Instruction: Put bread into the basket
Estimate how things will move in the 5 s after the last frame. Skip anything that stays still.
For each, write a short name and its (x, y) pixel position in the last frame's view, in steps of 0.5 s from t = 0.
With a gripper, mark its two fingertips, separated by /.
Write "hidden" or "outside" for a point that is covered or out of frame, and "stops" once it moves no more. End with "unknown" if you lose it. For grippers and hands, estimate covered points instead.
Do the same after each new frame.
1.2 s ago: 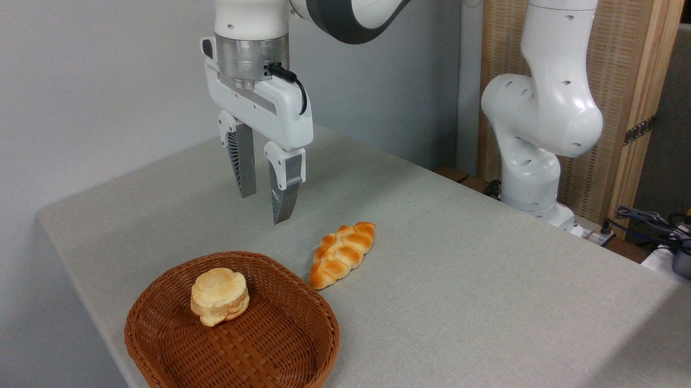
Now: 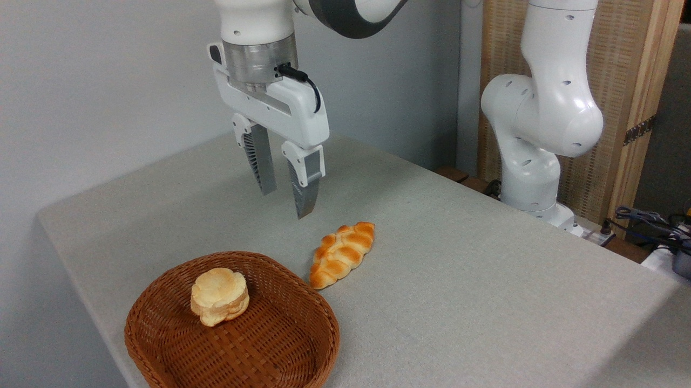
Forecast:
braided golden bread loaf: (342, 254) (342, 254) (341, 254) (339, 252) (339, 251) (312, 238) (265, 216) (216, 251) (220, 298) (228, 346) (228, 346)
white gripper with gray fingers: (269, 193)/(303, 217) (291, 217)/(324, 238) (313, 241)/(345, 260) (321, 250)/(351, 269) (324, 252)/(345, 266) (299, 237)/(315, 248) (253, 210)/(270, 222) (206, 244)/(226, 258) (200, 254)/(227, 276) (207, 228)/(243, 257) (228, 197)/(262, 223)

